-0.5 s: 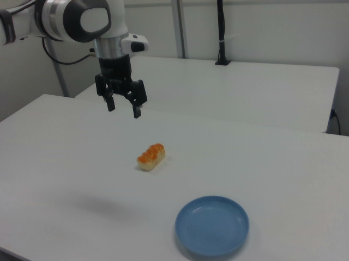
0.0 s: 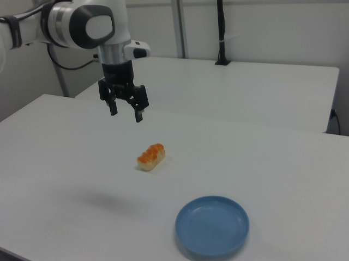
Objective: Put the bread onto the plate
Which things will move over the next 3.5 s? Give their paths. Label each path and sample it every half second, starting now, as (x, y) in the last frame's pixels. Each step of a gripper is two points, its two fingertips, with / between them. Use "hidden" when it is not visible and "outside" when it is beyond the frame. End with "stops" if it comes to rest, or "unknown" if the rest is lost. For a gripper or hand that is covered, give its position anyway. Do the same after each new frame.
golden bread roll: (151, 157) (151, 157) (151, 157) (147, 151) (153, 154) (183, 182) (193, 199) (199, 215)
gripper: (139, 121)/(116, 115) (148, 132)/(128, 126) (154, 159)/(137, 153) (156, 159)/(146, 155) (151, 153)/(142, 152) (189, 187)/(178, 185) (211, 212)/(194, 209) (217, 199)/(190, 193)

